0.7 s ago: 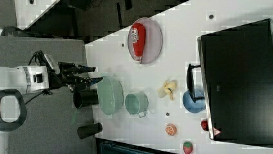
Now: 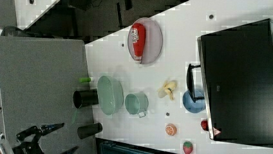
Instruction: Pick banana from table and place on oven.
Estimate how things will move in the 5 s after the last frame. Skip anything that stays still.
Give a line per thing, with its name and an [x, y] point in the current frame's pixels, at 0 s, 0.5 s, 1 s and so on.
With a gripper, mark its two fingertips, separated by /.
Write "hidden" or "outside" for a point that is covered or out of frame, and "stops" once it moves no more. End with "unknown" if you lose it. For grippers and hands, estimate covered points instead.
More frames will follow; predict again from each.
plush peeled banana: [168, 89] [168, 89] [168, 89] [168, 90] [167, 91] [166, 91] [154, 89] [129, 90] [99, 94] [132, 94] [163, 93]
black robot gripper: [64, 124]/[78, 147] [105, 109]/[116, 128] [143, 95]/[152, 110] [151, 93]/[159, 105] [159, 92]/[166, 100] [166, 90]/[172, 95] [155, 88]/[160, 92] [130, 88]/[136, 93] [100, 91]/[109, 97] [131, 91]/[140, 99] [162, 91]/[171, 100]

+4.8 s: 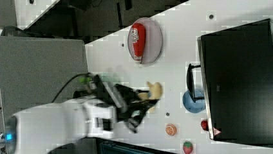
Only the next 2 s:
plush peeled banana: [151, 94] [181, 91] [208, 88] [211, 88] [215, 88]
black robot gripper: [150, 91]/[159, 100] [179, 91]/[190, 100] [203, 90]/[215, 99] [165, 81]/[178, 91] [126, 72]/[141, 82]

